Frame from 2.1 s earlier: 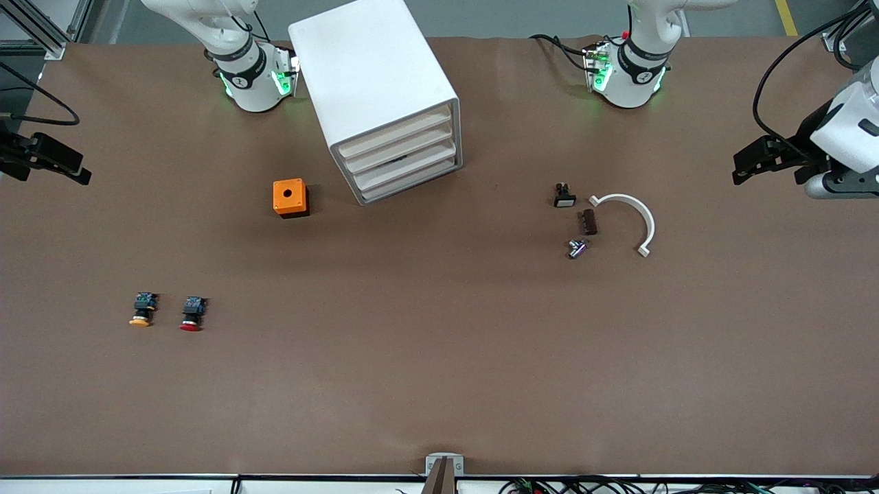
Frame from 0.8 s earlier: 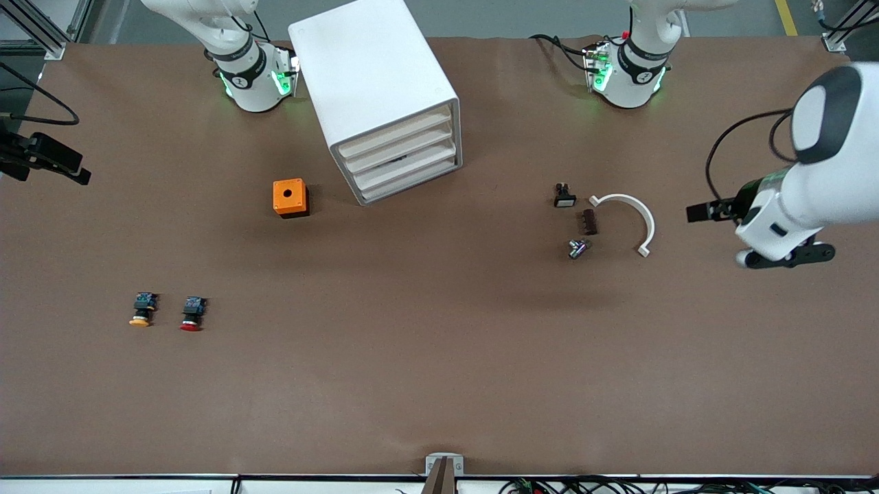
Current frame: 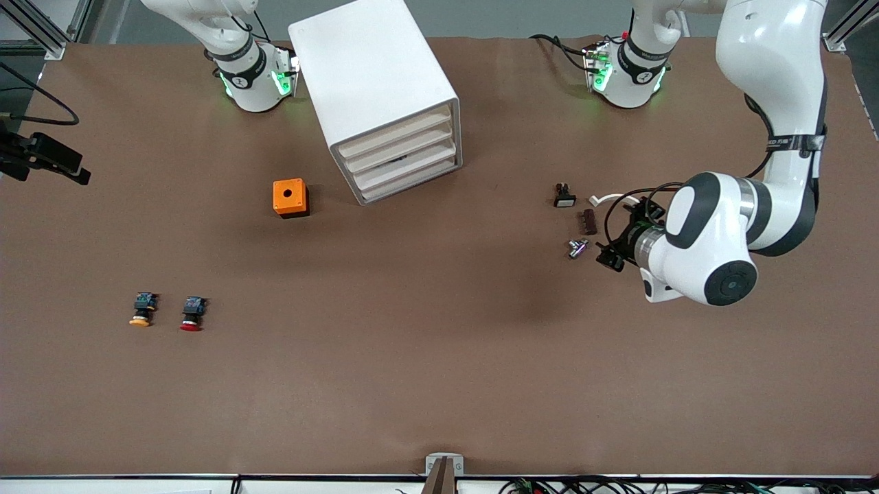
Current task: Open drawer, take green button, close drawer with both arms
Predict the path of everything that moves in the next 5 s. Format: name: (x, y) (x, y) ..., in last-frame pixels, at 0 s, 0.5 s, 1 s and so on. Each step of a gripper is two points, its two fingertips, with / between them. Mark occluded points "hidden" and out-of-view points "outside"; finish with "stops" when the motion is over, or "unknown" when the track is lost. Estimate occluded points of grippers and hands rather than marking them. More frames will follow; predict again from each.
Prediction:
white drawer: (389, 125) (389, 125) (389, 125) (389, 125) (389, 125) (389, 125) (389, 125) (389, 125) (397, 143) (408, 165) (415, 180)
green push button: hidden hidden hidden hidden hidden hidden hidden hidden (405, 184) (409, 192) (416, 206)
robot's left gripper: (601, 244)/(626, 210) (539, 219)/(551, 184) (479, 193)/(483, 162) (454, 182)/(456, 161) (429, 176)/(429, 160) (425, 167)/(424, 154) (421, 164)/(420, 152) (418, 160)/(417, 156) (425, 175)/(424, 171) (441, 201)/(441, 197) (449, 213)/(448, 209)
robot's right gripper: (30, 176)/(86, 180) (29, 176)/(86, 180) (29, 176)/(85, 180) (28, 176)/(85, 180) (48, 178)/(106, 179) (73, 181)/(128, 186) (135, 170)/(186, 182) (218, 147)/(262, 171) (289, 150)/(326, 181) (360, 164)/(384, 200) (391, 182)/(410, 217)

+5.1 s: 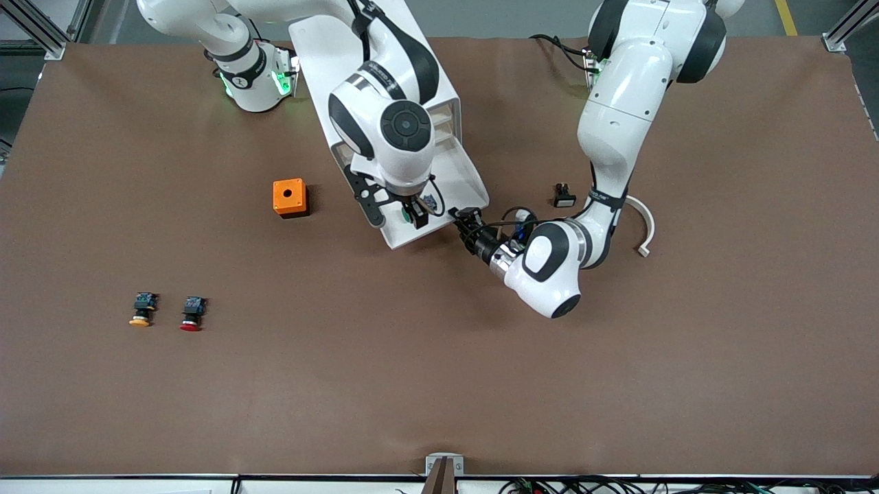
white drawer: (416, 182) (416, 185) (416, 185) (416, 185) (416, 185) (416, 185) (416, 185) (409, 173) (399, 151) (390, 130) (389, 125)
green push button: (418, 209) (416, 213) (416, 213) (416, 213) (416, 213) (415, 213) hidden hidden (206, 276) (203, 309) (218, 317)
robot's left gripper: (451, 216)/(450, 211) (473, 248)/(474, 221) (498, 267)/(508, 232) (532, 266)/(553, 233) (532, 274)/(564, 248) (494, 275)/(529, 259) (465, 267)/(498, 253) (437, 244)/(469, 229) (411, 211)/(443, 200) (396, 188)/(427, 175) (397, 192)/(428, 179)
robot's right gripper: (395, 184)/(414, 218) (406, 187)/(425, 220) (404, 192)/(422, 224) (408, 191)/(428, 222) (415, 197)/(427, 213) (416, 200)/(426, 213) (390, 200)/(400, 215) (276, 211)/(296, 221) (189, 263)/(210, 265) (202, 294)/(221, 294) (210, 304)/(228, 304)

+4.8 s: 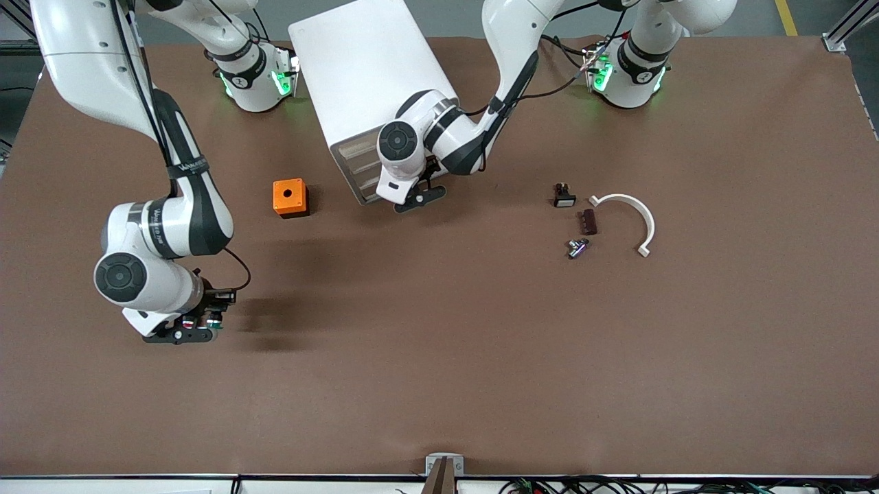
green push button: (214, 316) (224, 318) (228, 320) (232, 320) stops
robot's left gripper: (395, 186)/(426, 173) (422, 237)/(454, 220) (483, 272)/(521, 254) (593, 230)/(642, 216) (666, 174)/(720, 163) (687, 178)/(741, 170) (700, 182)/(753, 173) (701, 190)/(755, 182) (748, 178)/(803, 175) (726, 163)/(781, 163) (691, 160)/(745, 156)
robot's right gripper: (208, 301)/(226, 301) (216, 305)/(233, 304) (221, 307)/(238, 306) (224, 308)/(241, 308) (212, 300)/(249, 299) (173, 262)/(218, 262) (108, 191)/(163, 194) (51, 158)/(104, 161) (28, 158)/(83, 159) (35, 158)/(92, 158) (34, 159)/(91, 159)

